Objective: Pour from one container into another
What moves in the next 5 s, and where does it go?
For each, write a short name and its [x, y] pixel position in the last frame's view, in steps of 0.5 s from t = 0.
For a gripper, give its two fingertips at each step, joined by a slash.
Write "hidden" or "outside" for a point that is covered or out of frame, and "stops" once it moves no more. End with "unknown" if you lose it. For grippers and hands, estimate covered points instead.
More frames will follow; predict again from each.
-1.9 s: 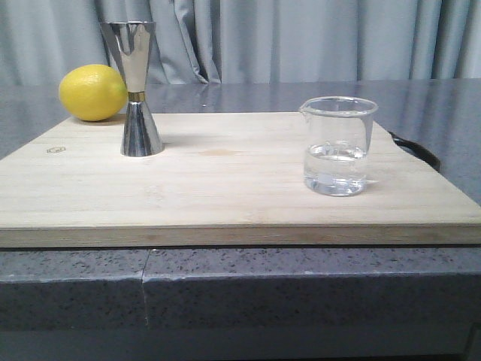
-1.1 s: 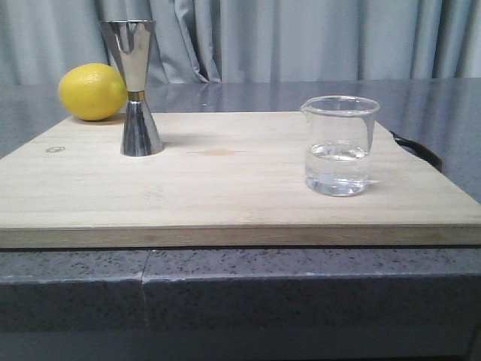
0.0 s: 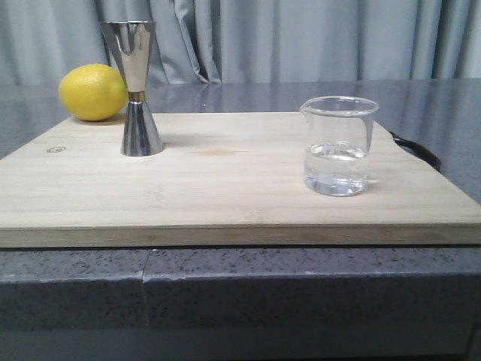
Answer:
robot's left gripper: outside outside outside outside outside outside [31, 125]/[59, 125] [58, 108]/[71, 105] [89, 110]/[97, 110] [131, 101]/[140, 103] [151, 88]/[160, 91]

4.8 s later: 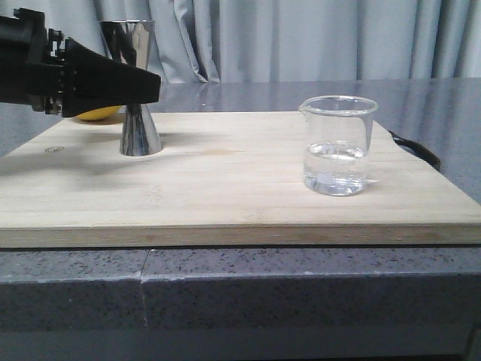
steel hourglass jigger: [135, 89] [135, 82] [135, 76] [138, 45] [151, 21] [166, 23] stops
robot's left gripper: [150, 86]/[159, 89] [153, 88]/[158, 89] [156, 68]/[160, 68] [150, 33]/[155, 30] [189, 4]/[194, 1] stops
robot's right gripper: outside outside outside outside outside outside outside [373, 92]/[429, 78] [346, 82]/[409, 71] [314, 123]/[376, 107] [299, 141]/[361, 121]

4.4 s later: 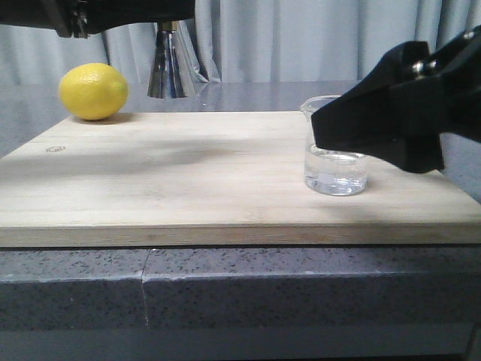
small clear glass beaker: [338, 145] [338, 145] [338, 145] [339, 145] [348, 126] [374, 66] [316, 3] hidden hidden hidden hidden
robot's right gripper: [320, 117]/[382, 102] [305, 139]/[367, 120] [282, 152]/[343, 130] [290, 152]/[335, 136] [294, 153]/[333, 138] [327, 75]/[370, 72] outside outside outside outside outside

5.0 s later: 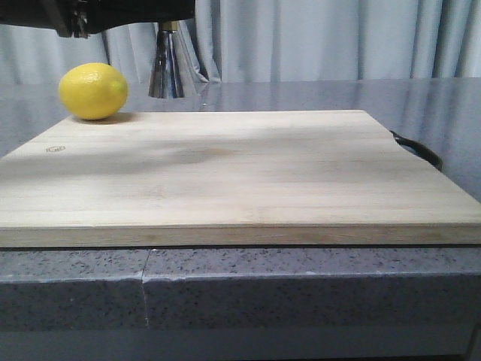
robot's right gripper: outside outside outside outside outside outside outside outside outside outside [327, 67]/[360, 65]

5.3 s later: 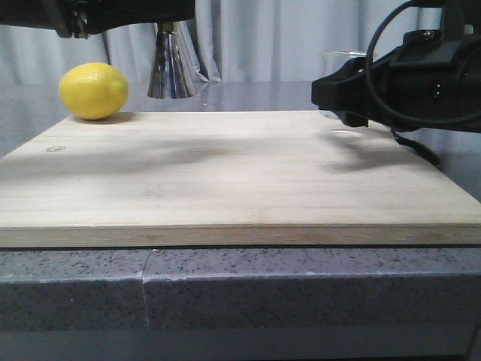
steel hourglass jigger: [167, 23] [167, 23] [167, 23] [167, 23] [167, 23] [166, 24] [166, 26] [168, 48] [172, 79] [172, 87] [171, 89]
small clear glass beaker: [343, 87] [334, 101] [331, 106] stops
robot's left gripper: [190, 5]/[195, 1] [190, 5]/[194, 1] [190, 5]/[194, 1] [190, 5]/[194, 2] [190, 5]/[194, 2] [190, 5]/[194, 2] [190, 5]/[194, 2] [187, 24]/[193, 24] [194, 65]/[199, 66] [197, 80]/[201, 82] [193, 78]/[204, 81]
robot's right gripper: [314, 93]/[345, 89] [301, 106]/[331, 100] [298, 119]/[336, 109] [323, 115]/[372, 108] [454, 132]/outside outside stops

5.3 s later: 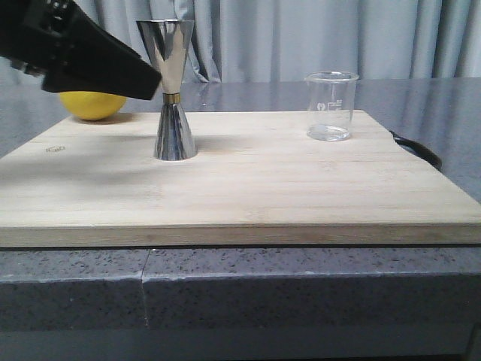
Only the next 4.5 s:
robot's left gripper: [148, 68]/[161, 79] outside outside stops

